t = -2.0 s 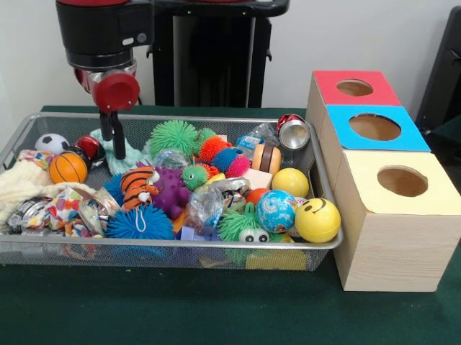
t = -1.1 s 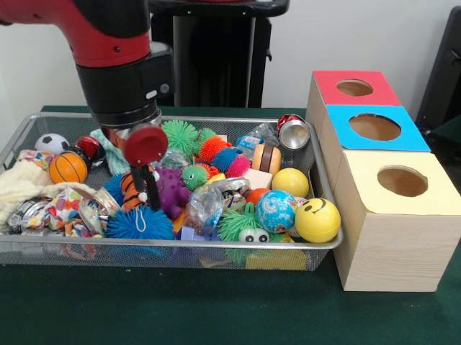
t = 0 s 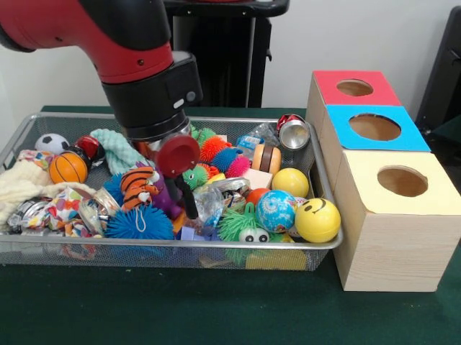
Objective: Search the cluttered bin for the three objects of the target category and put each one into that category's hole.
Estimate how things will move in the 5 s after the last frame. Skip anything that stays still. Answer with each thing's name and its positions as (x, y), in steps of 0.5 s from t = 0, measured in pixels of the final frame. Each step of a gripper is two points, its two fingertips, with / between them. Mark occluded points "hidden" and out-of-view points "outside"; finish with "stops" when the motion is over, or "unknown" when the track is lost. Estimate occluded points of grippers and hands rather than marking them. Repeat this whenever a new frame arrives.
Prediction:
orange striped plush tiger: (139, 187) (139, 187) (139, 187) (139, 187) (139, 187) (141, 186) (136, 189) (133, 194) (133, 196) (130, 190) (126, 173)
gripper: (188, 215)/(174, 203) (186, 195)/(171, 184) (134, 169)/(123, 157) (95, 161)/(86, 150) (127, 185)/(114, 174) (137, 189)/(125, 179) (131, 206)/(119, 197) (125, 212)/(124, 211) (124, 214)/(124, 213) (121, 208)/(121, 207) (114, 179)/(114, 179)

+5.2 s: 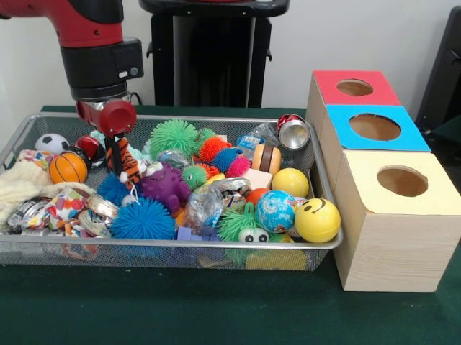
orange striped plush tiger: (125, 162) (125, 160) (151, 152) (184, 140) (200, 124) (201, 108) (219, 97) (246, 94) (268, 79) (279, 60) (293, 60)
gripper: (114, 171)/(114, 171) (115, 171)/(115, 170) (138, 166)/(137, 166) (182, 147)/(181, 146) (192, 133)/(191, 133) (188, 117)/(187, 116) (203, 104)/(202, 104) (237, 100)/(236, 100) (257, 84)/(256, 84) (266, 64)/(265, 64) (269, 60)/(269, 59)

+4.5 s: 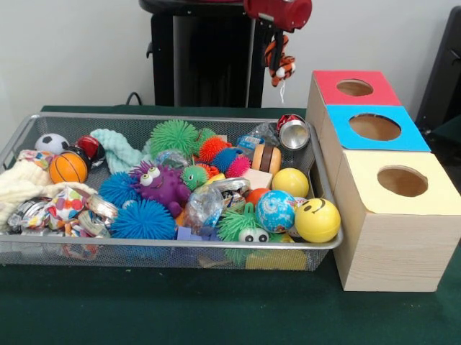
orange striped plush tiger: (279, 60) (293, 60) (308, 62) (324, 70) (323, 70) (324, 72) (327, 75) (330, 79) (332, 83) (338, 85) (350, 83)
gripper: (266, 64)/(265, 64) (269, 60)/(269, 59) (297, 66)/(296, 66) (310, 71)/(310, 71) (309, 72)/(308, 71) (309, 73)/(308, 73) (314, 76)/(313, 76) (316, 79)/(316, 79) (318, 83)/(317, 82) (325, 83)/(325, 82) (337, 82)/(336, 81)

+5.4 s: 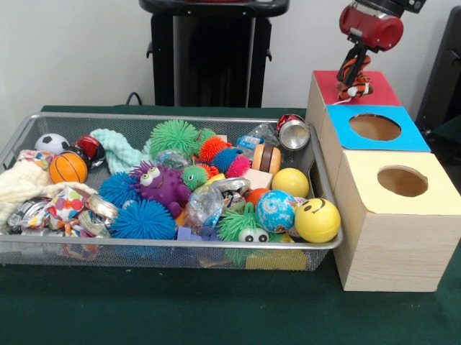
gripper: (340, 78)/(340, 78) (340, 70)/(339, 69) (336, 77)/(335, 76) (338, 82)/(337, 82) (350, 87)/(336, 82) (351, 89)/(338, 84) (350, 93)/(337, 87) (324, 64)/(314, 59) (281, 29)/(277, 25) (206, 67)/(207, 61) (209, 83)/(208, 74)

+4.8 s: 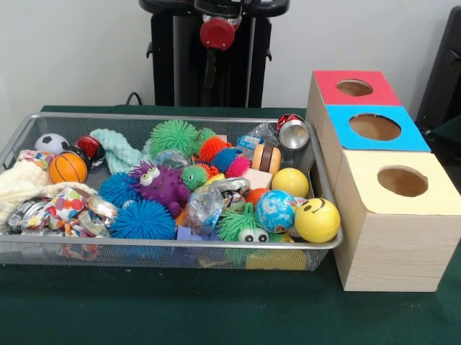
gripper: (208, 82)/(207, 73) (217, 87)/(213, 77) (215, 95)/(211, 84) (210, 105)/(205, 93) (210, 113)/(205, 102) (212, 126)/(207, 114) (211, 131)/(205, 119) (210, 126)/(204, 115) (212, 116)/(206, 104) (212, 112)/(207, 100) (211, 109)/(206, 97)

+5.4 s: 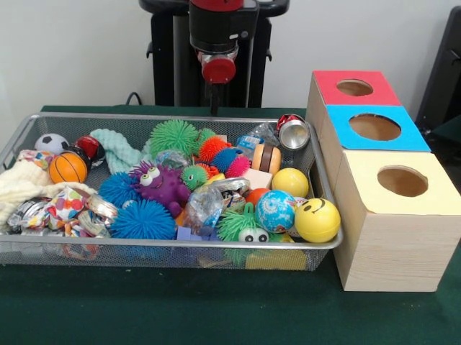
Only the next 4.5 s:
pale wooden block: (256, 181) (256, 181) (256, 181) (256, 181) (256, 181) (256, 187) (253, 189) (243, 192) (236, 193) (234, 192)
gripper: (211, 109)/(206, 96) (217, 107)/(211, 94) (222, 117)/(215, 103) (235, 141)/(227, 127) (251, 159)/(242, 144) (244, 186)/(235, 172) (237, 194)/(228, 181) (225, 208)/(216, 196) (206, 220)/(195, 211) (208, 218)/(194, 211)

